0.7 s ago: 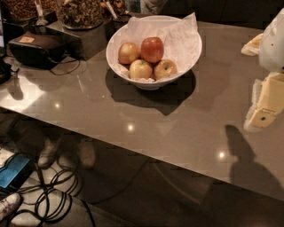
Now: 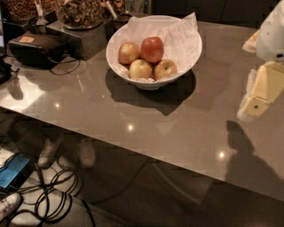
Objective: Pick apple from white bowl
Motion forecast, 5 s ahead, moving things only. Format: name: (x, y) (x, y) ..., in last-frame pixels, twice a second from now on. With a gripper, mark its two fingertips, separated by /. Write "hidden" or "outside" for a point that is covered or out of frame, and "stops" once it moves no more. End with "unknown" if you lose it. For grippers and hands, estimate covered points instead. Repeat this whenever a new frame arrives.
robot gripper: (243, 117)/(244, 48) (225, 98)/(233, 39) (207, 79)/(221, 30) (184, 65)/(202, 21) (170, 56)/(192, 16) (162, 49)/(188, 16) (158, 43)/(187, 19) (156, 45)/(183, 25) (150, 47)/(181, 26) (148, 50)/(177, 29) (148, 52)/(174, 33)

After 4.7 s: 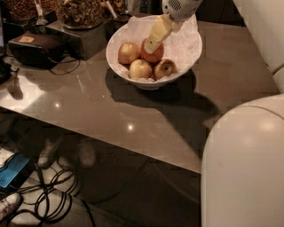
red apple: (152, 50) (152, 50) (152, 50) (152, 50) (152, 50) (153, 50) (154, 48) (156, 47) (157, 45) (157, 39) (157, 31)
robot gripper: (148, 51)/(176, 31) (148, 52)/(174, 34) (147, 54)/(172, 36) (147, 56)/(170, 39) (146, 59)/(169, 43) (145, 62)/(164, 48) (146, 62)/(163, 49) (148, 59)/(163, 46) (149, 57)/(163, 44) (150, 52)/(164, 39) (151, 46)/(164, 32)

